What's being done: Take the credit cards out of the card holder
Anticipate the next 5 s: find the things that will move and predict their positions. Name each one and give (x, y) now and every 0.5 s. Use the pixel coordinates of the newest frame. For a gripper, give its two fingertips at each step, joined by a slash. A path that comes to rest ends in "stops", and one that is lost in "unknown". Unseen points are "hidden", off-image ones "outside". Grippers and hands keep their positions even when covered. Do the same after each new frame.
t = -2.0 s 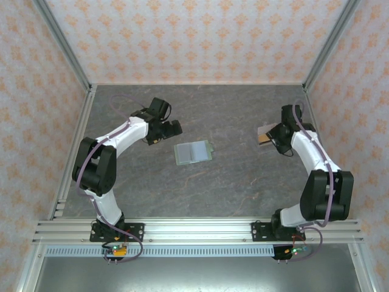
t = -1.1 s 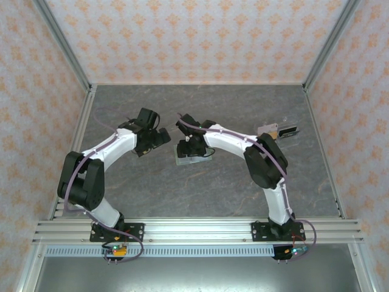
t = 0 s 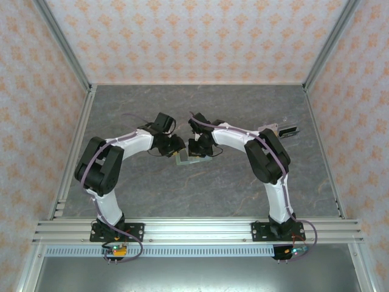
robot's left gripper: (178, 152)/(183, 148) (184, 150)/(188, 147) (187, 149)/(191, 146) (188, 149)/(191, 147) (188, 149)/(191, 147) (184, 150)/(188, 147) (189, 149)/(193, 147) (203, 146)/(209, 141) (179, 144)/(185, 139) (177, 150)/(182, 145) (180, 153)/(184, 149)
robot's right gripper: (192, 156)/(195, 156) (193, 155)/(195, 156) (194, 154)/(198, 155) (196, 151)/(201, 152) (199, 155)/(201, 155) (200, 155)/(201, 155) (199, 154)/(202, 154) (210, 148)/(217, 149) (193, 150)/(201, 150) (195, 154)/(200, 154) (197, 154)/(200, 154)

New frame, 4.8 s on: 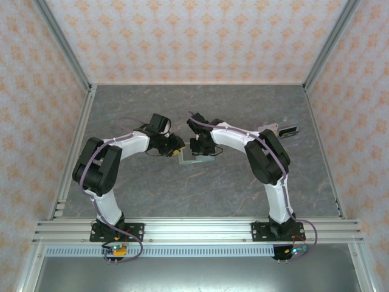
green card holder: (196, 152) (196, 152) (196, 152) (196, 152) (196, 152) (197, 152) (199, 152) (203, 153) (206, 153) stops
black credit card: (189, 152) (189, 152) (189, 152) (189, 151) (189, 151) (191, 151) (193, 151) (199, 151) (199, 153) stops
robot's left gripper: (180, 151)/(184, 147) (181, 152)/(185, 149) (182, 151)/(186, 148) (182, 151)/(187, 149) (183, 151)/(188, 149) (185, 150)/(189, 148) (187, 150)/(191, 148) (193, 147)/(197, 145) (207, 143)/(211, 141) (207, 144)/(212, 141) (180, 149)/(189, 143)
robot's right gripper: (196, 154)/(200, 154) (197, 154)/(200, 154) (197, 154)/(200, 154) (197, 154)/(200, 154) (197, 154)/(200, 154) (198, 153)/(200, 154) (199, 153)/(202, 154) (201, 149)/(204, 150) (219, 140)/(222, 141) (221, 139)/(226, 141) (201, 153)/(210, 153)

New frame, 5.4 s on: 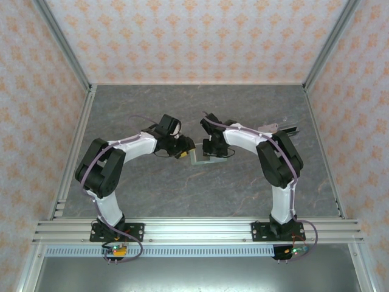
green card holder: (209, 153) (210, 153) (210, 153) (207, 153) (200, 154) stops
black credit card: (202, 153) (204, 152) (204, 152) (201, 151) (195, 150) (194, 151) (197, 152) (201, 153) (200, 153) (198, 152) (191, 147)
robot's left gripper: (188, 153)/(194, 149) (194, 155)/(199, 152) (196, 155)/(201, 152) (200, 152)/(200, 152) (189, 151)/(189, 151) (198, 147)/(208, 143) (190, 148)/(196, 144) (190, 150)/(195, 147) (193, 153)/(196, 151) (194, 152)/(195, 152) (185, 149)/(185, 149)
robot's right gripper: (208, 155)/(213, 155) (210, 155)/(212, 155) (210, 155)/(212, 155) (210, 155)/(212, 155) (209, 147)/(216, 149) (218, 143)/(225, 146) (212, 145)/(216, 146) (203, 153)/(206, 154) (203, 154)/(206, 154) (204, 153)/(207, 154) (203, 151)/(209, 152)

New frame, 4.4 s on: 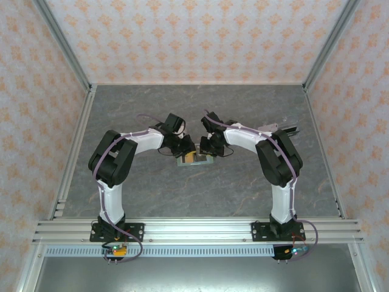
black credit card: (200, 153) (192, 148) (190, 141) (193, 132) (193, 128) (220, 124) (264, 127) (284, 127) (287, 123) (286, 125) (287, 129)
robot's left gripper: (194, 152)/(195, 152) (188, 150)/(188, 150) (184, 138)/(184, 138) (187, 130)/(187, 129) (186, 128)/(187, 128) (166, 136)/(181, 128) (145, 138)/(165, 133) (140, 133)/(161, 129) (140, 133)/(161, 129) (142, 135)/(163, 130) (144, 135)/(164, 131)
robot's right gripper: (203, 153)/(207, 154) (203, 153)/(207, 154) (198, 132)/(206, 136) (194, 131)/(197, 133) (197, 128)/(198, 128) (215, 124)/(215, 124) (278, 129)/(278, 129) (293, 136)/(293, 136) (294, 130)/(294, 130) (292, 130)/(292, 131) (289, 125)/(292, 131)

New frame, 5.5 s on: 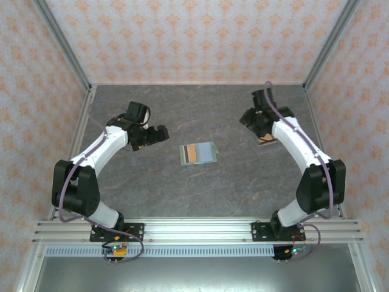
robot's left gripper: (145, 144)/(165, 137) (154, 148)/(173, 141) (166, 150)/(181, 144) (177, 150)/(183, 147) (181, 149)/(184, 148) (183, 150)/(184, 150) (183, 150)/(183, 150) (184, 150)/(185, 150) (183, 150)/(185, 150) (182, 147)/(185, 146) (182, 154)/(184, 154)
robot's right gripper: (245, 121)/(255, 128) (198, 144)/(205, 146) (194, 146)/(197, 147) (194, 147)/(196, 148) (194, 147)/(197, 148) (195, 147)/(197, 148) (194, 147)/(196, 148) (194, 147)/(196, 148) (197, 148)/(197, 148) (199, 148)/(200, 149) (195, 152)/(198, 153)

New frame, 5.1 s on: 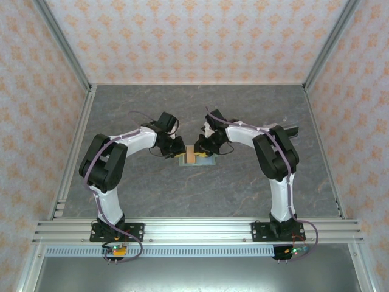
robot's right gripper: (195, 153)/(198, 155) (195, 154)/(197, 155) (195, 154)/(196, 155) (198, 154)/(198, 154) (196, 150)/(200, 152) (195, 150)/(199, 151) (196, 148)/(199, 149) (196, 145)/(198, 146) (197, 146)/(198, 147) (197, 147)/(198, 147) (200, 148)/(200, 148)

